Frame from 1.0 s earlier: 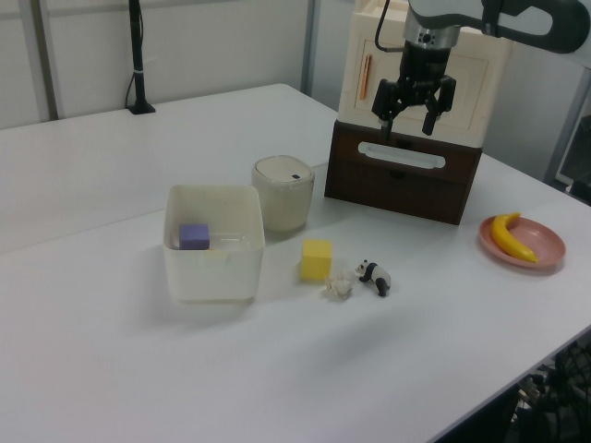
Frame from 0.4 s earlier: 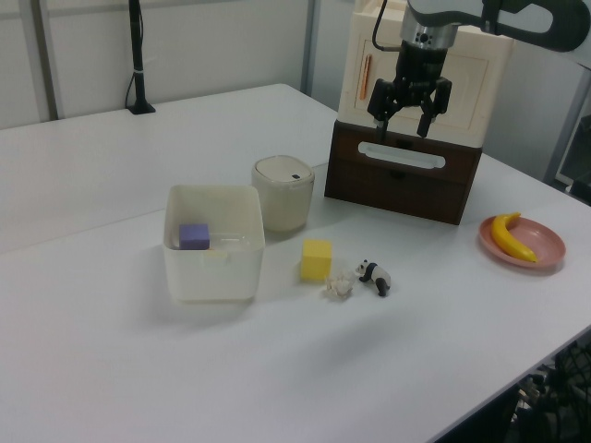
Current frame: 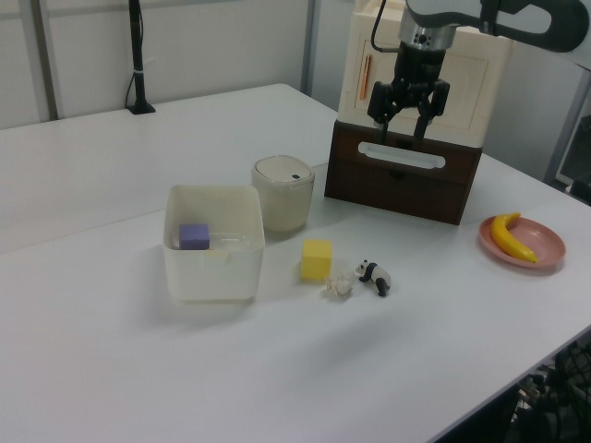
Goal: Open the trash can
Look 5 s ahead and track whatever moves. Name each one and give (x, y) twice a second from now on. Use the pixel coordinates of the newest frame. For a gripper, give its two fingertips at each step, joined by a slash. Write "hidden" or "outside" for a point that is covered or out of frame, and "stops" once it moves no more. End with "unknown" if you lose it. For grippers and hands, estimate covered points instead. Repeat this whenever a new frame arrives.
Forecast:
small cream trash can with lid: (283, 193) (283, 193) (283, 193) (283, 193) (283, 193) (283, 193) (283, 193) (283, 193) (282, 181) stops
gripper: (415, 138)/(379, 141) (384, 145)/(382, 146) (350, 146)/(350, 146) (307, 153)/(307, 153) (296, 158)/(296, 158) (295, 167)/(295, 167) (295, 173)/(295, 174) (296, 167)/(296, 168) (322, 122)/(320, 122) (375, 138)/(349, 143) (407, 123)/(369, 128)

